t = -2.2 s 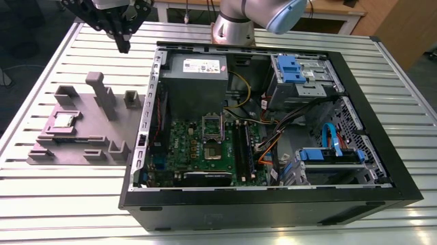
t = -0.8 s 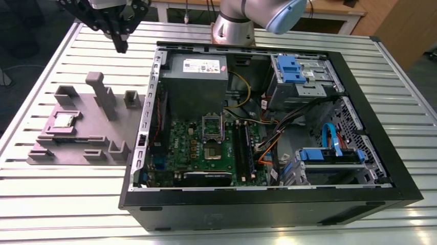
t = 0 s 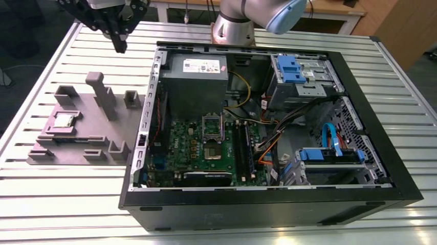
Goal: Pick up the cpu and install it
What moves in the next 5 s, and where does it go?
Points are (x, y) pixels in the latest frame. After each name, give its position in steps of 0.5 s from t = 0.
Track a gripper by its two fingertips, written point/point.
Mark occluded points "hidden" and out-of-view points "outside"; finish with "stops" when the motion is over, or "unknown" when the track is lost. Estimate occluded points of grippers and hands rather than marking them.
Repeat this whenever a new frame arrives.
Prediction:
gripper: (124, 54)/(123, 54) (123, 54)/(123, 54) (122, 54)/(122, 54) (121, 54)/(120, 54) (119, 54)/(119, 54) (118, 54)/(118, 54) (117, 54)/(116, 54) (115, 53)/(115, 53) (114, 53)/(114, 53) stops

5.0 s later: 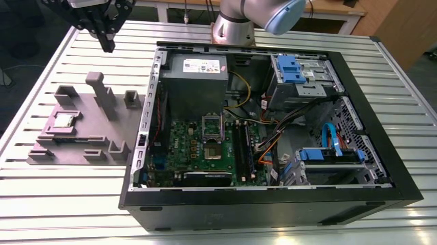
gripper: (111, 53)/(111, 53) (110, 53)/(110, 53) (109, 53)/(108, 53) (107, 53)/(107, 53) (106, 53)/(106, 53) (105, 53)/(105, 53) (103, 53)/(103, 53) (101, 53)/(101, 53) (100, 53)/(99, 53) stops

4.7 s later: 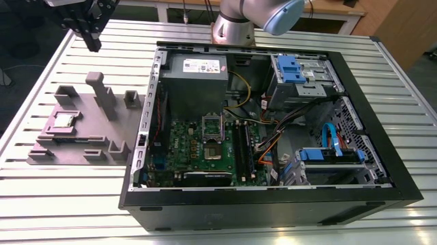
gripper: (97, 53)/(97, 53) (96, 53)/(95, 53) (94, 53)/(94, 53) (93, 53)/(92, 53) (91, 53)/(91, 53) (90, 53)/(90, 53) (89, 53)/(88, 53) stops

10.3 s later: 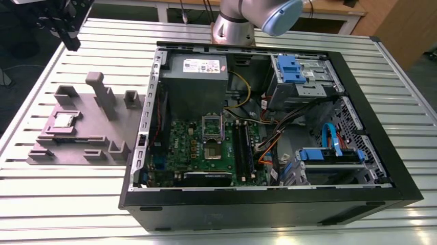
gripper: (77, 53)/(76, 53) (75, 53)/(75, 53) (74, 52)/(74, 52) (73, 52)/(72, 52) (71, 52)/(71, 52) (70, 52)/(70, 52) (67, 52)/(67, 52) (64, 52)/(64, 52) stops

